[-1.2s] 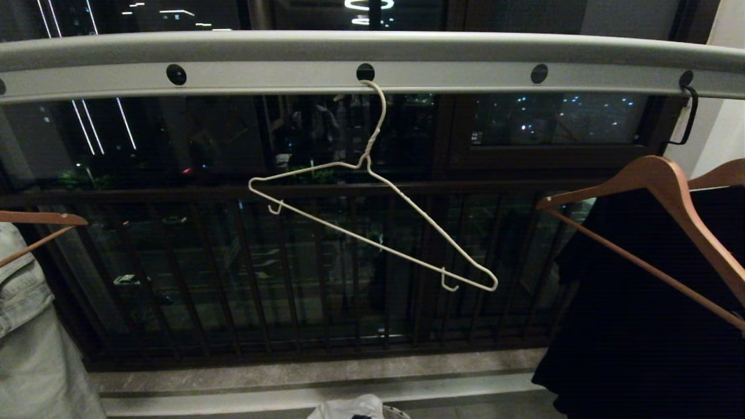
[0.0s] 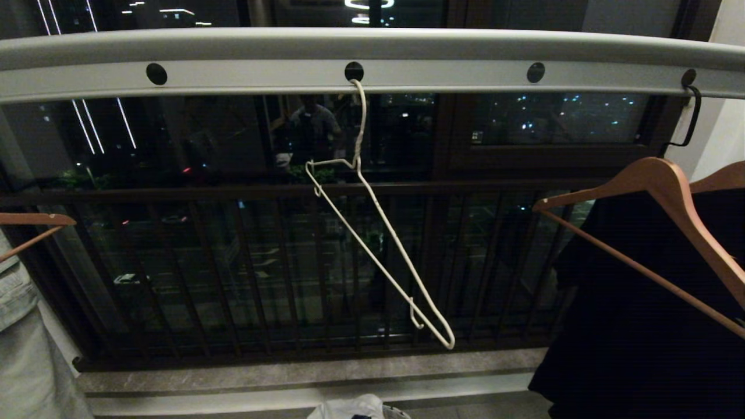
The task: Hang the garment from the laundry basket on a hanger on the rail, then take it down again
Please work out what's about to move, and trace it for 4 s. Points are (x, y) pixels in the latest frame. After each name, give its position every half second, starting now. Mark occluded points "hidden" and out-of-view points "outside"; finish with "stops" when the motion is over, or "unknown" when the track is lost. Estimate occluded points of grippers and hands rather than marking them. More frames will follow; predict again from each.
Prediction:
white wire hanger: (375, 229) (367, 236) (358, 242) (351, 238) (346, 212) (309, 217) (335, 216) (335, 224) (353, 223)

